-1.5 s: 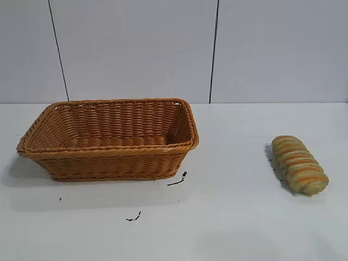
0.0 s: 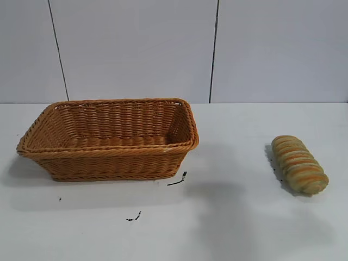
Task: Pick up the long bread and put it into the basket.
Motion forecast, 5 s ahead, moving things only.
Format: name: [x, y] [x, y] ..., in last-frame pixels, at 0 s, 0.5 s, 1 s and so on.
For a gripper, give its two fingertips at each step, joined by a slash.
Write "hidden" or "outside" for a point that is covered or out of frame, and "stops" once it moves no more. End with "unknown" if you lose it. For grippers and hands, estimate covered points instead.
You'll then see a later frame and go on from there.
long striped bread: [299, 165] [299, 165] [299, 165] [299, 165] [300, 164] [290, 142] [266, 99] [243, 56] [153, 78] [118, 114] [114, 127]
black robot gripper: outside [306, 120]/[347, 117] [277, 127]/[326, 123] [278, 153]/[327, 149] [284, 168]/[318, 163] [280, 146]/[300, 140] [258, 105]/[276, 98] [236, 63]/[252, 57] [152, 89]/[158, 82] [123, 125]/[126, 117] [115, 146]/[118, 135]

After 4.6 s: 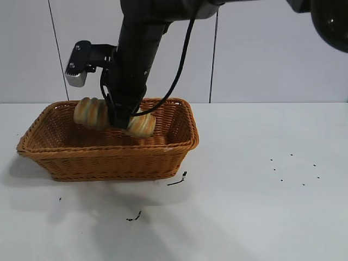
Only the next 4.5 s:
long striped bread: [115, 118] [114, 128] [114, 134] stops
black robot gripper: [120, 129]/[122, 121] [114, 148]/[117, 136] [112, 152]/[117, 136] [103, 102]/[110, 90] [158, 82]/[183, 74] [222, 69]/[265, 65] [256, 59]/[304, 56] [284, 51]/[335, 48] outside outside

